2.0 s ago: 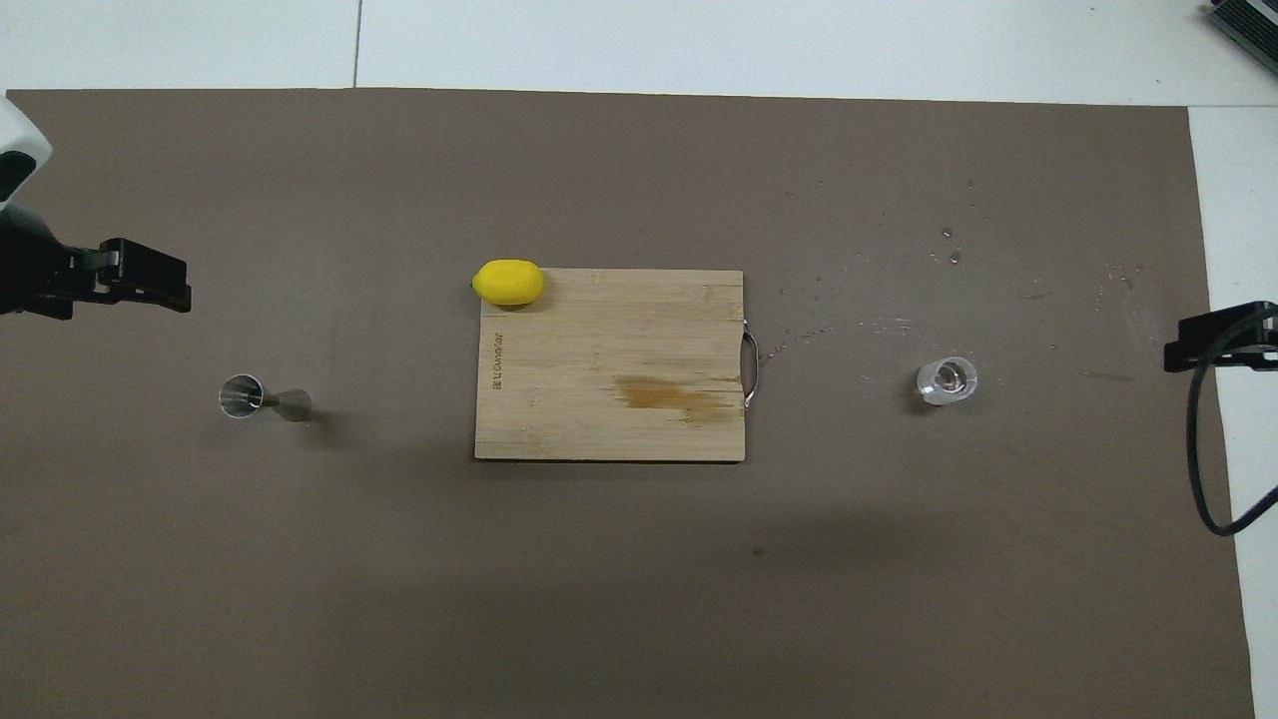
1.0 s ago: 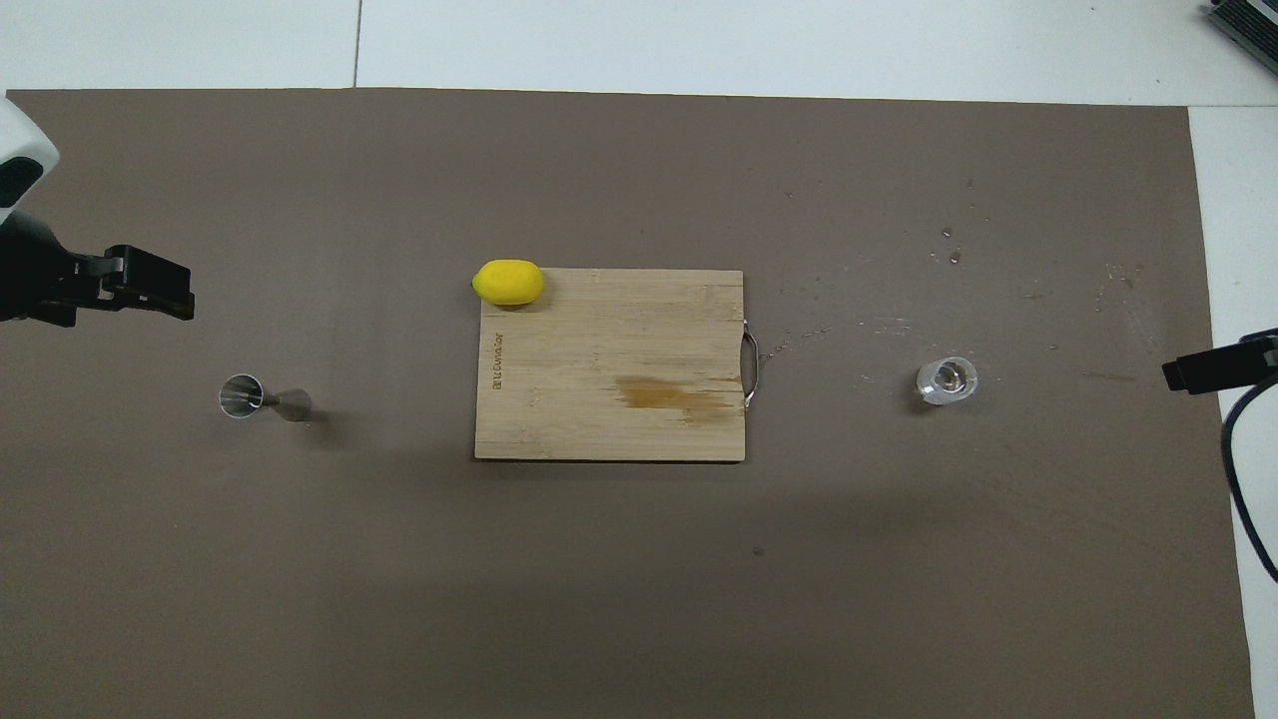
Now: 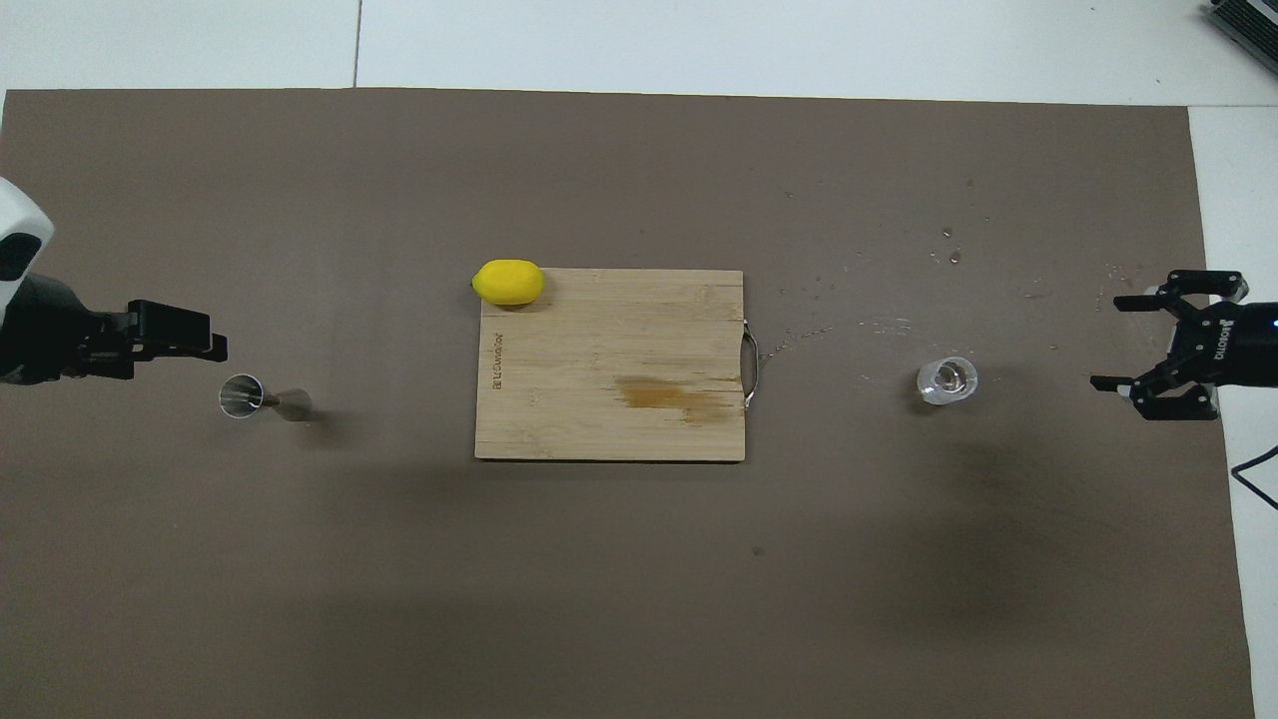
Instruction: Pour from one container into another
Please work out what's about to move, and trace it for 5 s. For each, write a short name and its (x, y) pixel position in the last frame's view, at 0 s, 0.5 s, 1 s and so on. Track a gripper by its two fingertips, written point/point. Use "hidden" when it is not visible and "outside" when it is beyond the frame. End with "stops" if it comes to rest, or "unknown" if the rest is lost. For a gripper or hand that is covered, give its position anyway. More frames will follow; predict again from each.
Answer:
robot's left gripper: (219, 348)/(131, 365) (176, 373)/(121, 359) (165, 388)/(146, 335) (160, 416)/(170, 340) (184, 434)/(199, 353) (197, 440)/(213, 358) (211, 445)/(222, 364) (233, 446)/(242, 368) (242, 446)/(251, 368) stops
robot's right gripper: (1118, 305)/(1096, 378) (1058, 329)/(1045, 400) (1022, 350)/(1011, 417) (1001, 349)/(991, 418) (991, 352)/(979, 419) (990, 344)/(975, 411) (976, 348)/(961, 414) (968, 343)/(952, 409) (962, 340)/(946, 405) (954, 341)/(939, 402) (948, 346)/(936, 395)

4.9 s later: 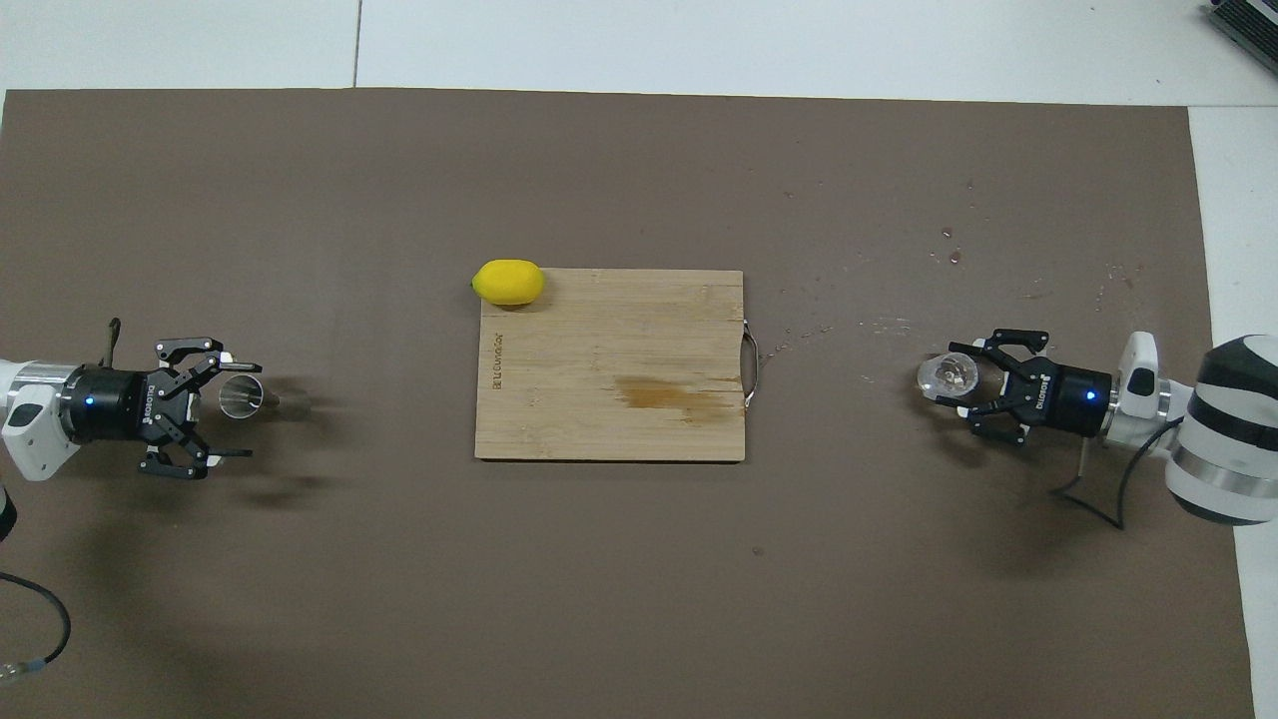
metal jigger: (262, 399) (262, 399) (262, 399) (262, 399) (262, 399) (262, 399) (260, 405) (253, 404) (267, 398) (289, 391) (326, 388)
clear shot glass: (949, 377) (949, 375) (948, 370) (945, 355) (944, 329) (925, 322) (904, 327) (901, 328) (897, 329) (889, 331) (885, 332)
robot's left gripper: (249, 449)/(258, 371) (251, 449)/(260, 371) (259, 447)/(265, 369) (259, 445)/(265, 367) (257, 445)/(263, 367) (261, 441)/(266, 372) (269, 427)/(272, 386) (272, 413)/(273, 395) (281, 409)/(283, 391) (309, 404)/(311, 386) (347, 397)/(350, 379)
robot's right gripper: (948, 346)/(936, 395) (945, 350)/(935, 390) (944, 350)/(935, 386) (943, 334)/(934, 371) (939, 306)/(930, 345) (919, 298)/(910, 340) (892, 304)/(886, 347) (893, 305)/(886, 347) (894, 305)/(888, 347) (877, 309)/(872, 352) (876, 309)/(871, 352)

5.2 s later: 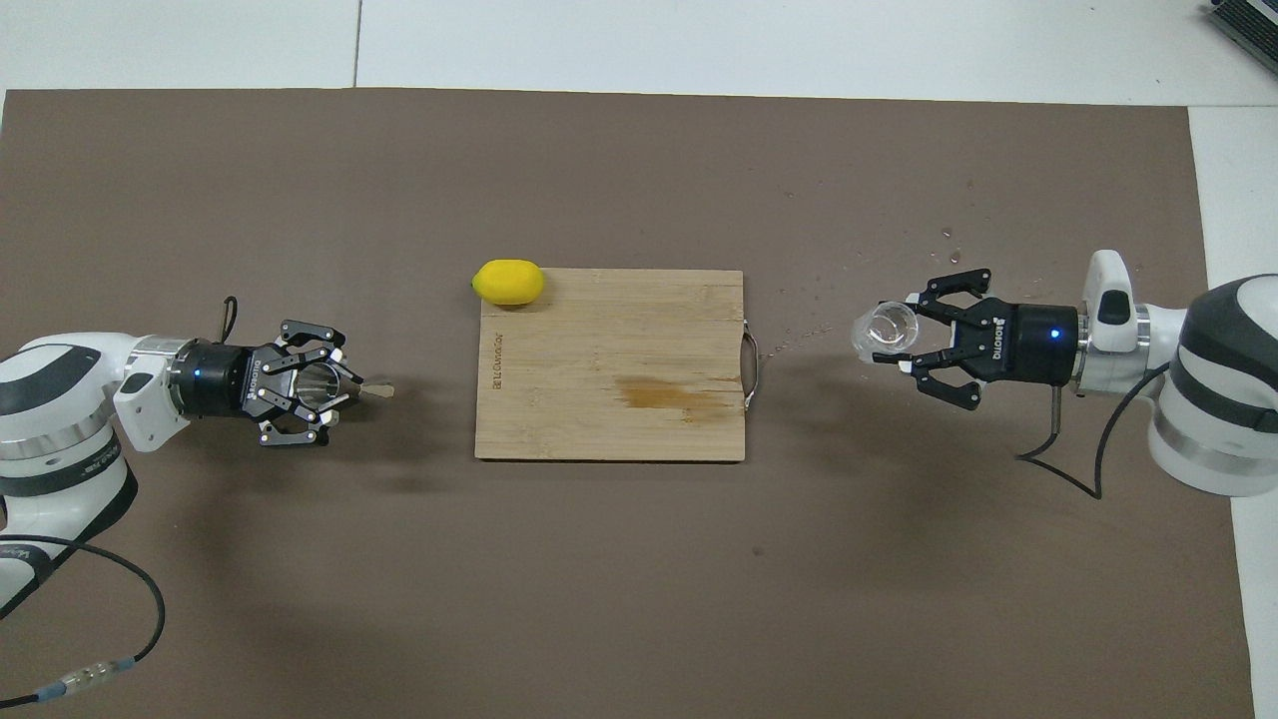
metal jigger: (341, 387) (387, 383) (437, 380) (502, 376) (560, 373) (582, 371) (587, 371) (595, 375) stops
clear shot glass: (885, 332) (889, 331) (892, 330) (895, 330) (895, 330) (895, 330) (895, 330) (895, 330) (881, 335) (845, 340) (827, 340)
robot's left gripper: (363, 397)/(366, 379) (419, 392)/(421, 373) (475, 386)/(476, 367) (537, 377)/(537, 358) (613, 376)/(610, 357) (632, 369)/(628, 351) (635, 367)/(630, 349) (642, 371)/(638, 354) (645, 372)/(641, 354) (644, 394)/(628, 334) (634, 394)/(614, 318)
robot's right gripper: (877, 309)/(872, 352) (882, 308)/(876, 351) (883, 308)/(878, 351) (887, 308)/(881, 351) (886, 308)/(881, 352) (886, 308)/(881, 352) (886, 308)/(881, 352) (886, 308)/(880, 352) (873, 312)/(869, 355) (833, 318)/(830, 362) (818, 316)/(815, 361)

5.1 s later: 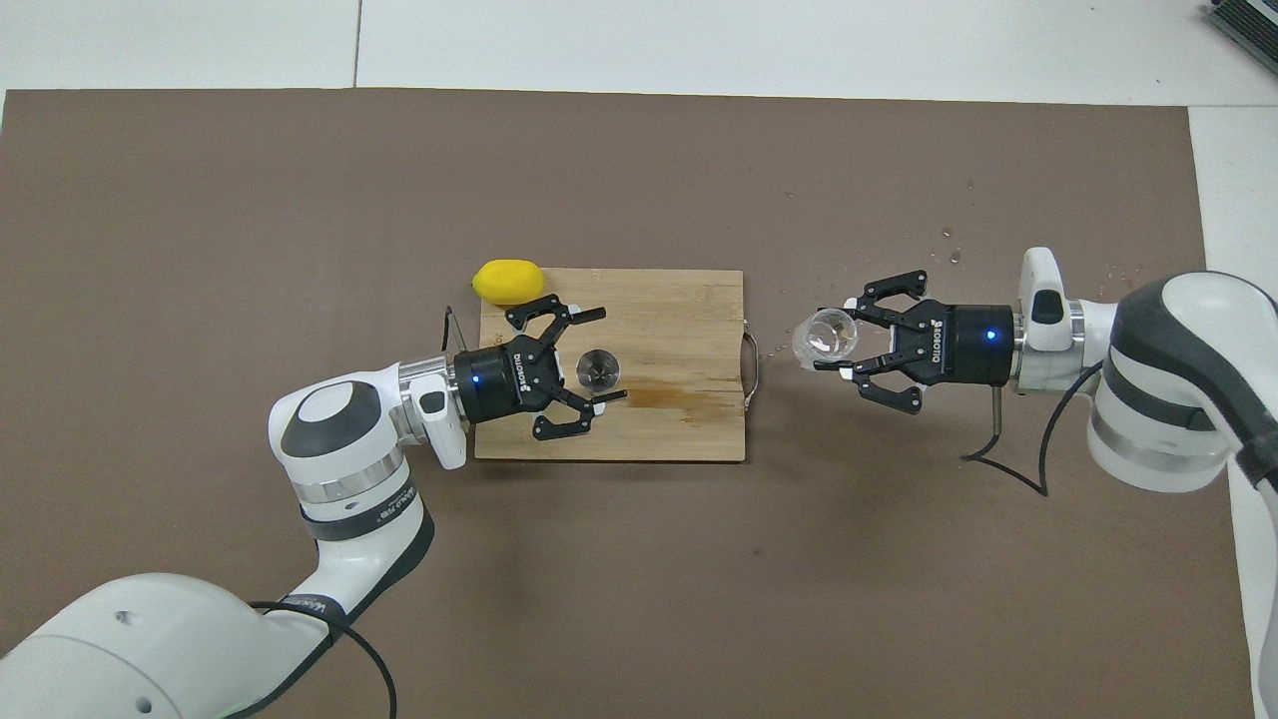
clear shot glass: (825, 340) (787, 331) (734, 325) (693, 331) (660, 346) (652, 351) (647, 358) (644, 361) (641, 360) stops
robot's left gripper: (625, 387)/(604, 312) (554, 366)/(534, 288) (452, 377)/(438, 298) (340, 414)/(333, 333) (215, 461)/(218, 372) (127, 494)/(139, 402) (104, 466)/(112, 377) (106, 442)/(109, 355) (103, 439)/(94, 355) (113, 440)/(91, 362) (133, 449)/(99, 380)
robot's right gripper: (816, 316)/(813, 360) (780, 310)/(776, 353) (728, 298)/(719, 341) (688, 312)/(679, 356) (661, 324)/(649, 368) (652, 330)/(640, 373) (652, 341)/(641, 385) (646, 344)/(634, 388) (647, 337)/(635, 381) stops

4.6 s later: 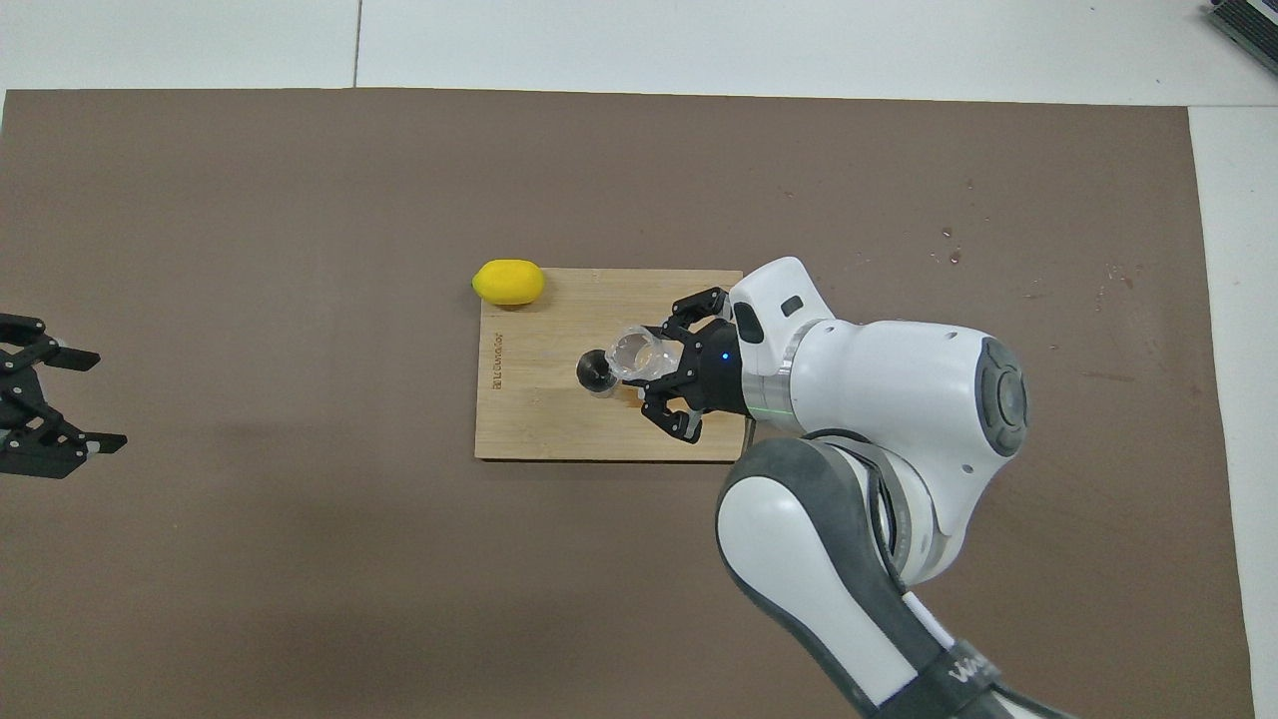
clear shot glass: (639, 355) (635, 352) (629, 355) (626, 364) (625, 365) (625, 364) (625, 361) (618, 343) (624, 324) (702, 295) (801, 285)
robot's left gripper: (116, 440)/(90, 364) (135, 451)/(99, 384) (150, 458)/(105, 399) (150, 460)/(95, 410) (114, 460)/(40, 419) (59, 429)/outside (49, 396)/outside (42, 386)/outside (29, 358)/outside (16, 318)/outside (73, 285)/outside
robot's right gripper: (646, 334)/(633, 378) (643, 332)/(628, 376) (641, 336)/(624, 380) (640, 349)/(623, 392) (640, 347)/(623, 391) (644, 346)/(626, 389) (641, 347)/(623, 390) (626, 326)/(607, 368) (627, 307)/(607, 349) (682, 264)/(663, 307) (809, 264)/(797, 308)

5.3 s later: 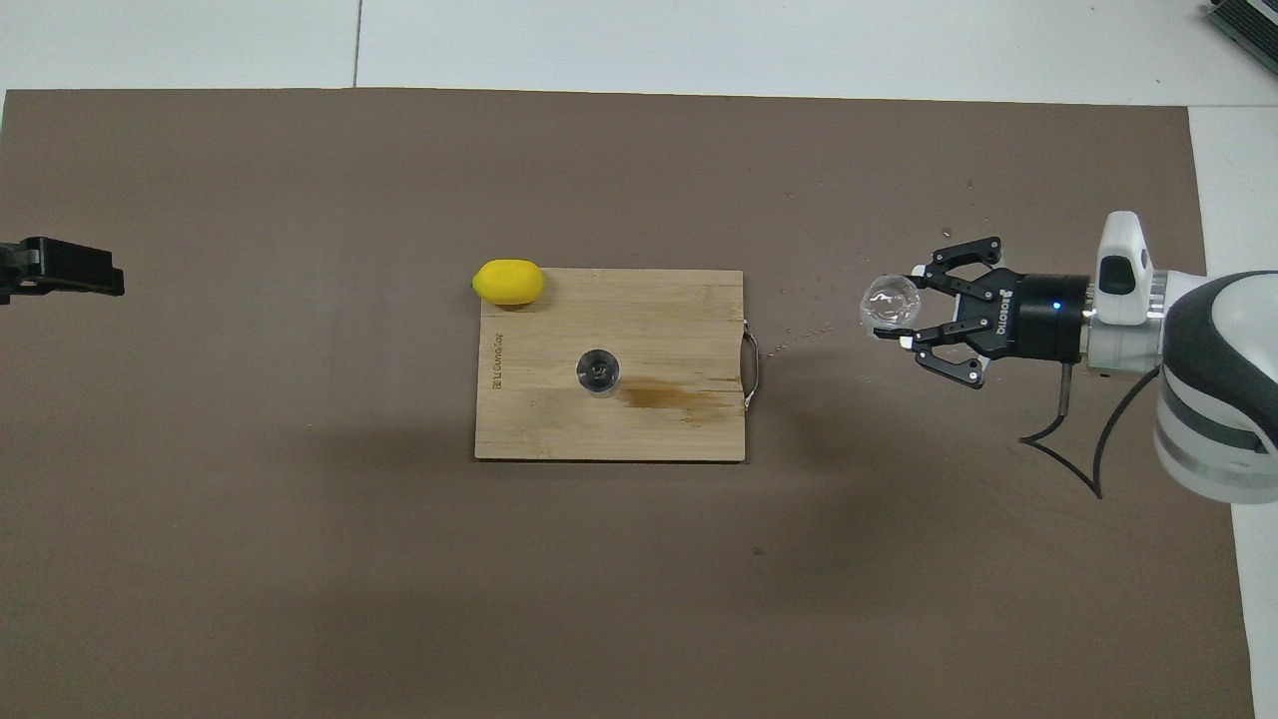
clear shot glass: (891, 304) (963, 333) (999, 360) (1028, 365) (1020, 368) (1003, 377) stops
robot's left gripper: (111, 281)/(4, 290) (99, 282)/outside (115, 300)/(8, 310) (116, 303)/(9, 313) (110, 296)/outside (109, 296)/outside (106, 296)/outside (105, 296)/outside (98, 295)/outside (87, 294)/outside (84, 294)/outside
robot's right gripper: (881, 283)/(873, 327) (956, 310)/(947, 352) (994, 338)/(986, 378) (1025, 342)/(1017, 381) (1012, 345)/(1005, 383) (999, 354)/(993, 391) (994, 359)/(988, 397) (999, 351)/(990, 408) (1003, 345)/(992, 414) (1043, 320)/(1027, 394) (1074, 293)/(1052, 366)

